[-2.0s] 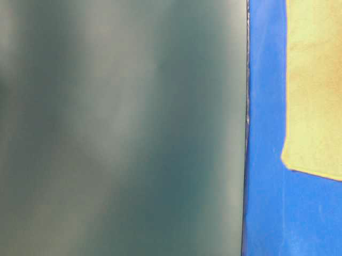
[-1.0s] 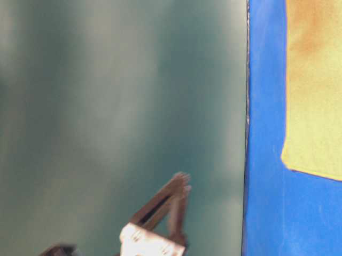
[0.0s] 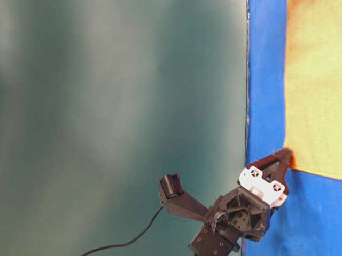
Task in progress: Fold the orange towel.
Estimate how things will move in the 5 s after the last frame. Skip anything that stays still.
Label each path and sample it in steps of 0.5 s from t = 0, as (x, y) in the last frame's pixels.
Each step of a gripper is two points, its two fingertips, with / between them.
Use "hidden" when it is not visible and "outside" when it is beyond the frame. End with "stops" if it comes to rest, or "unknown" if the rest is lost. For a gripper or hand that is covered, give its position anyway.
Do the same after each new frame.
orange towel: (315, 85) (312, 85) (307, 85) (303, 85) (309, 85) (322, 87) (335, 89) (338, 90) (338, 90) (338, 87) (338, 83)
left gripper: (289, 150)/(291, 153) (278, 153)/(280, 156) (269, 155)/(271, 158) (262, 154)/(265, 157) (278, 160)/(280, 164) (307, 170)/(308, 175) (336, 180)/(336, 186) (341, 177)/(341, 202) (327, 163)/(341, 188) (324, 158)/(341, 170) (331, 160)/(341, 168)

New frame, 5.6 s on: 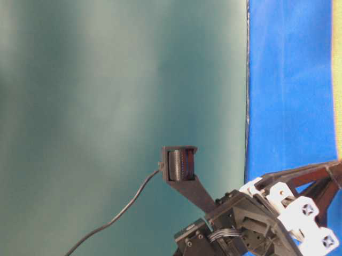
orange towel: (338, 79) (329, 83) (309, 93) (272, 95) (263, 78) (266, 55) (276, 48) (290, 50) (303, 52) (304, 67) (307, 81)
left gripper: (340, 162)/(341, 165) (319, 164)/(321, 167) (269, 173)/(271, 178) (201, 185)/(205, 190) (187, 142)/(192, 147) (197, 43)/(203, 48) (226, 8)/(233, 14) (266, 9)/(272, 14) (304, 12)/(310, 18) (335, 70)/(337, 75) (337, 121)/(341, 155)
right gripper: outside outside outside outside outside (176, 76)/(178, 74) (186, 76)/(188, 74) (201, 76)/(203, 74) (215, 77)/(218, 75) (225, 99)/(227, 96) (228, 105)/(231, 102)

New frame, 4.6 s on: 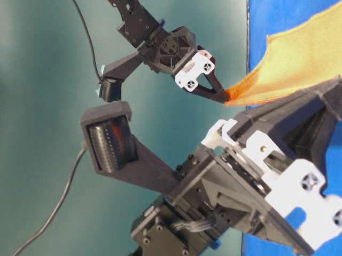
orange towel: (305, 69) (307, 83) (307, 83) (307, 83) (307, 83) (307, 83) (307, 83) (307, 83) (308, 82) (307, 81) (301, 82)
left gripper: (340, 79)/(341, 84) (337, 129)/(341, 168) (263, 139)/(287, 160) (206, 186)/(228, 201) (186, 203)/(200, 214) (184, 189)/(193, 193) (232, 138)/(236, 141) (258, 124)/(262, 127) (272, 121)/(274, 123) (268, 124)/(271, 127) (253, 128)/(256, 131)
right gripper: (226, 102)/(229, 99) (229, 106)/(232, 103) (202, 88)/(205, 85) outside outside outside (238, 32)/(242, 29) (264, 49)/(267, 46) (273, 52)/(276, 49) (270, 50)/(273, 47) (254, 52)/(257, 49)

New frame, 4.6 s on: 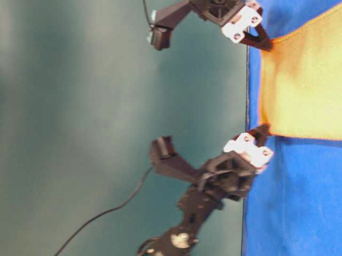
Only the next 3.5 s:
orange towel: (306, 81) (299, 83) (296, 82) (311, 75) (322, 73) stops
left gripper: (267, 125)/(269, 127) (250, 128)/(253, 131) (248, 131)/(252, 135) (289, 133)/(294, 137) (332, 131)/(333, 136) outside outside outside
right gripper: (269, 50)/(273, 47) (250, 53)/(254, 50) (248, 37)/(252, 33) (281, 12)/(285, 9) outside outside outside outside

